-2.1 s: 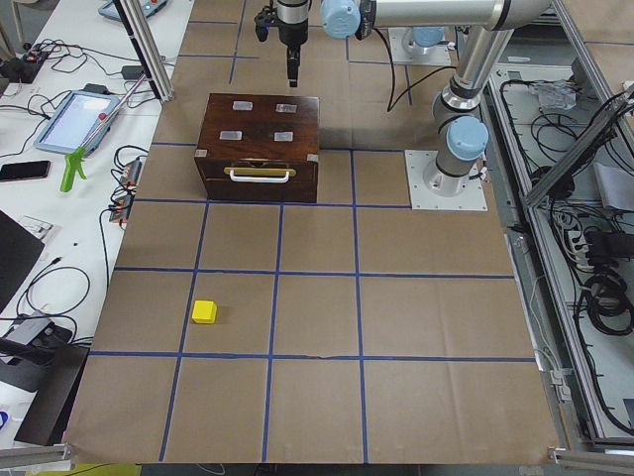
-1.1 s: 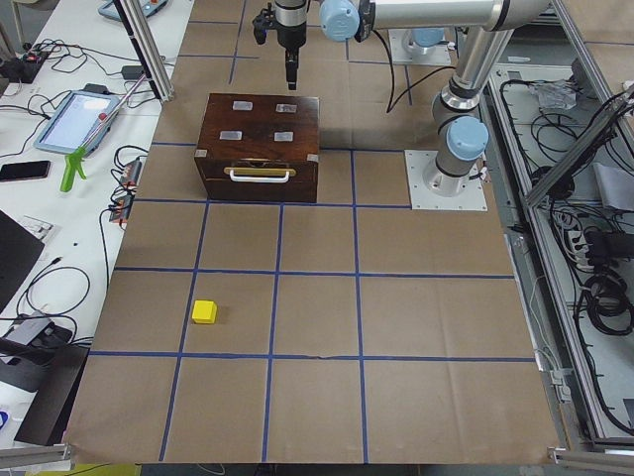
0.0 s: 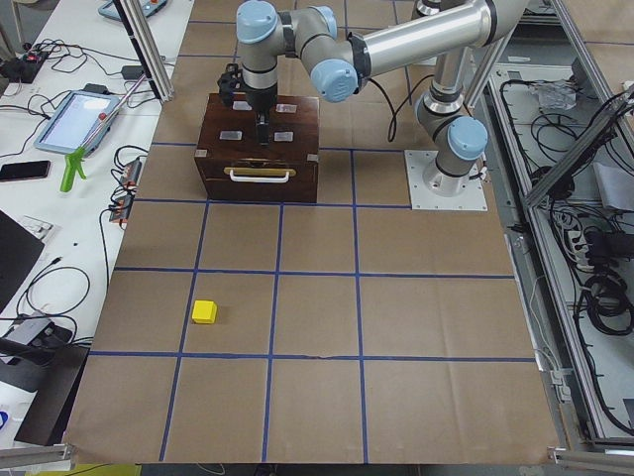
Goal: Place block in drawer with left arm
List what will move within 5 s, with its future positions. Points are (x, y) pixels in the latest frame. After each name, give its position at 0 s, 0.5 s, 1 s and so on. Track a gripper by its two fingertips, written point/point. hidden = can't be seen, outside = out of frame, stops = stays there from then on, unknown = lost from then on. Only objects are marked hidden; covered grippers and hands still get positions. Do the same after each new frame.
wooden drawer with white handle: (259, 159) (259, 159) (259, 159) (259, 159) (259, 159) (259, 159) (259, 159) (258, 162) (258, 167) (257, 176) (257, 182)
robot's left gripper: (260, 157)/(260, 131) (264, 174)/(265, 144) (269, 184)/(270, 154) (269, 190)/(270, 161) (263, 197)/(265, 168) (262, 202)/(263, 174) (261, 207)/(262, 179) (258, 210)/(260, 182) (256, 221)/(258, 192) (256, 231)/(258, 201) (257, 242)/(259, 212)

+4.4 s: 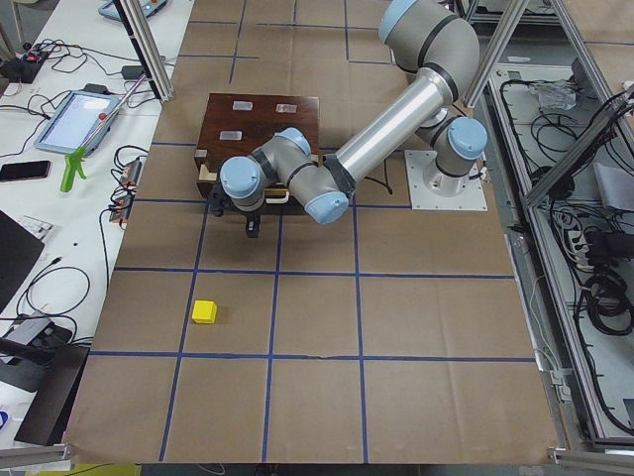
wooden drawer with white handle: (258, 175) (257, 181) (257, 188) (256, 192) stops
robot's left gripper: (256, 229)/(258, 200) (256, 240)/(259, 211) (258, 250)/(261, 220) (258, 254)/(261, 224) (245, 260)/(249, 229) (222, 278)/(228, 247) (194, 306)/(203, 273) (192, 320)/(199, 290) (202, 322)/(208, 294) (203, 322)/(207, 299) (201, 313)/(205, 295)

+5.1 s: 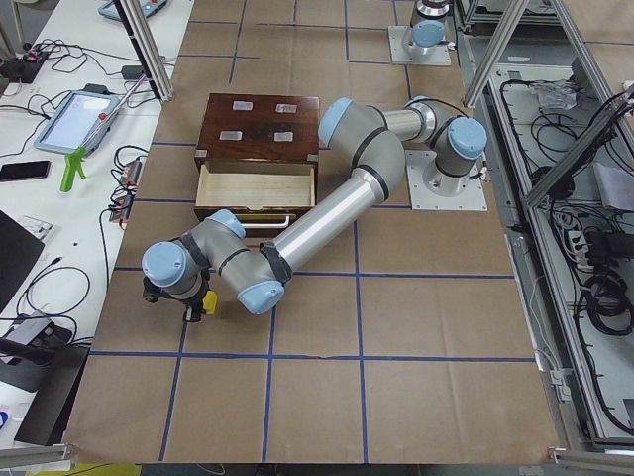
yellow block: (205, 302) (228, 259) (251, 216) (271, 179) (274, 178) (275, 179) (275, 184) (275, 189) stops
robot's left gripper: (206, 307)/(210, 288) (232, 267)/(234, 248) (265, 220)/(266, 202) (270, 179)/(271, 163) (274, 179)/(275, 163) (277, 187)/(277, 171) (274, 188)/(275, 173) (271, 187)/(272, 161) (276, 174)/(276, 149) (284, 131)/(281, 107) (288, 97)/(284, 75)

